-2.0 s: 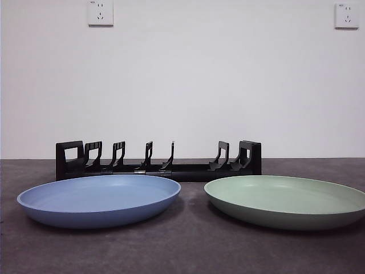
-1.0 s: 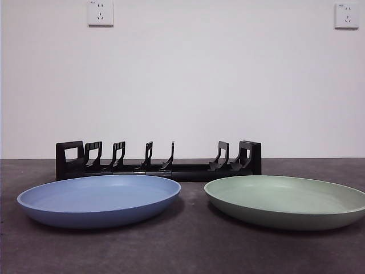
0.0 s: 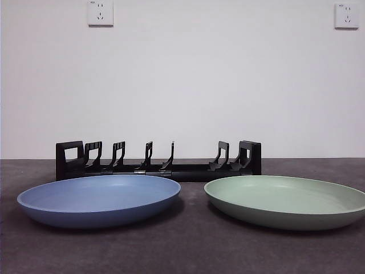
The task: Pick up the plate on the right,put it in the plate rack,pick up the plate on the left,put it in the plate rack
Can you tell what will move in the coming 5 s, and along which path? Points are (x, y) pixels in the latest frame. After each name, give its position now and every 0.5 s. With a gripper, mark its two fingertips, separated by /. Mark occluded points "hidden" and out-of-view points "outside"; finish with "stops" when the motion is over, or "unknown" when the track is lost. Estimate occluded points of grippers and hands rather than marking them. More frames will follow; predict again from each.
green plate: (286, 202) (286, 202) (286, 202) (286, 202) (286, 202) (286, 202) (286, 202) (280, 202) (274, 190) (264, 136) (250, 76)
left gripper: outside outside outside outside outside outside outside (62, 5)/(58, 0) (74, 26)/(70, 4) (116, 50)/(114, 22) (154, 59)/(161, 28)
right gripper: outside outside (345, 12)/(364, 37) (329, 70)/(364, 92) (315, 136)/(364, 155) (316, 170)/(364, 183) (317, 181)/(359, 188) (328, 191)/(347, 191) (329, 182)/(336, 180) (323, 131)/(330, 131) (313, 75)/(323, 81)

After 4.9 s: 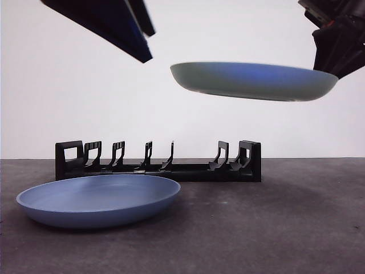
green plate: (254, 81) (239, 62) (235, 60) (231, 59) (219, 58) (195, 50) (159, 40) (120, 55) (116, 104) (111, 112) (108, 122)
left gripper: (148, 59)/(152, 34) (168, 57)/(184, 15) (171, 52)/(179, 28) (172, 51)/(177, 37) (171, 54)/(175, 40) (172, 45)/(173, 35) (159, 16)/(156, 13) (121, 21)/(118, 20) (119, 75)/(116, 74) (116, 85)/(113, 84) (115, 97)/(111, 97)
right gripper: (317, 80)/(327, 84) (303, 64)/(313, 71) (301, 63)/(311, 70) (299, 62)/(309, 70) (282, 46)/(297, 64) (258, 21)/(282, 55) outside outside (270, 17)/(298, 48) (266, 26)/(295, 55) (265, 30)/(294, 58)

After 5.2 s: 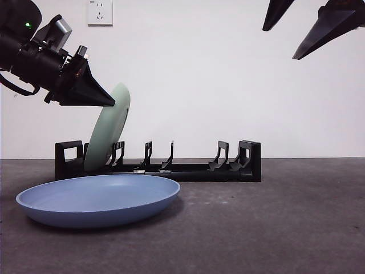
blue plate: (99, 201) (99, 201) (99, 201) (99, 201) (99, 201) (99, 201) (99, 201) (99, 201) (96, 201) (94, 206) (157, 85)
left gripper: (115, 103)/(111, 104) (115, 103)/(108, 109) (110, 82)/(100, 91) (99, 34)/(88, 45) outside outside outside outside outside outside (57, 56)/(109, 31)
right gripper: (265, 30)/(294, 58) (265, 30)/(294, 58) (263, 30)/(291, 58) (254, 31)/(282, 58) (225, 62)/(253, 86) (177, 150)/(208, 168) (163, 179)/(196, 194) (156, 184)/(189, 197) (163, 189)/(178, 195) (170, 194)/(176, 194) (225, 85)/(233, 89)

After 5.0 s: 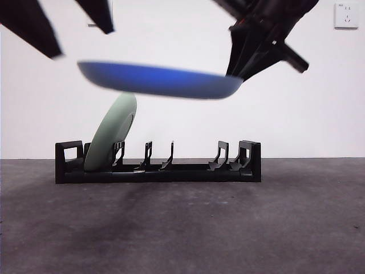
blue plate: (160, 80) (167, 60) (172, 58) (172, 53) (192, 22) (179, 40) (166, 94) (164, 126) (166, 130) stops
left gripper: (57, 56)/(109, 31) (117, 64)/(136, 39) (128, 58)/(132, 40) (140, 50)/(142, 35) (184, 7)/(181, 5) (187, 5)/(184, 4) (175, 68)/(171, 68) (174, 102)/(170, 104) (174, 100)/(165, 105) (174, 51)/(162, 62) outside
right gripper: (228, 81)/(235, 85) (241, 63)/(249, 70) (243, 57)/(253, 71) (233, 46)/(246, 80) outside outside outside outside outside outside outside

